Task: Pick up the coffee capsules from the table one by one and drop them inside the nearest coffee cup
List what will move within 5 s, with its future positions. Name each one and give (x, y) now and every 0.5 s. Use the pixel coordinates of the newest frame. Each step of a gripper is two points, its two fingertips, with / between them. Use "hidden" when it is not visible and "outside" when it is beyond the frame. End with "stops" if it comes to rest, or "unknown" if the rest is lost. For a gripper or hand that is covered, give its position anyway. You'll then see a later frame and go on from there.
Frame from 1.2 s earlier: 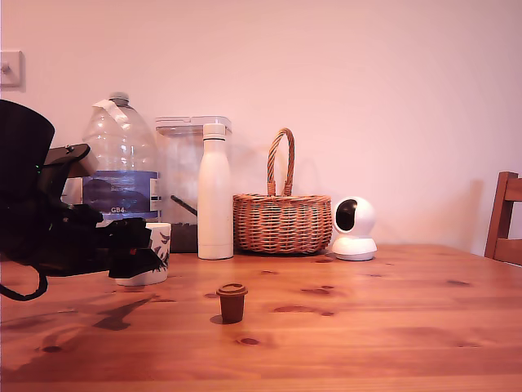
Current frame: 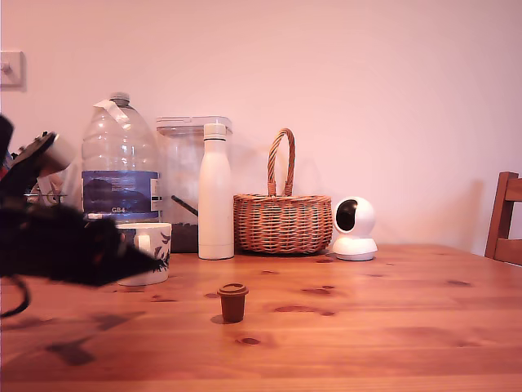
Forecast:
brown coffee capsule: (232, 302) (232, 302) (232, 302) (232, 302) (232, 302) (232, 302) (232, 302) (232, 302) (232, 302) (233, 302) (232, 291)
gripper: (158, 263)/(158, 263) (129, 259)/(129, 259) (132, 286)/(132, 286) (125, 285)/(136, 287) (122, 290)/(154, 298) (152, 288)/(185, 297) (173, 278)/(207, 286) (215, 289)/(249, 298) (231, 299)/(267, 308) (238, 312)/(251, 315) (235, 311)/(246, 314)

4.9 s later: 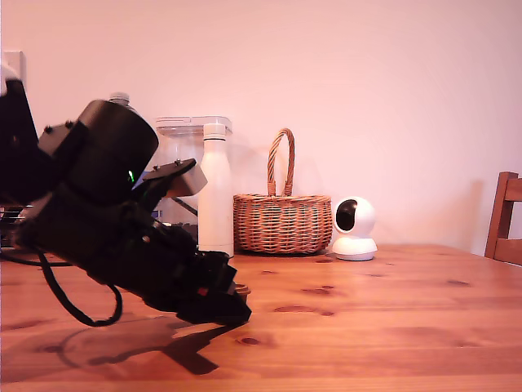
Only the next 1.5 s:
brown coffee capsule: (234, 302) (222, 246) (178, 203) (101, 190)
gripper: (238, 313)/(249, 316) (226, 260)/(238, 261) (177, 217)/(190, 217) (92, 196)/(106, 195)

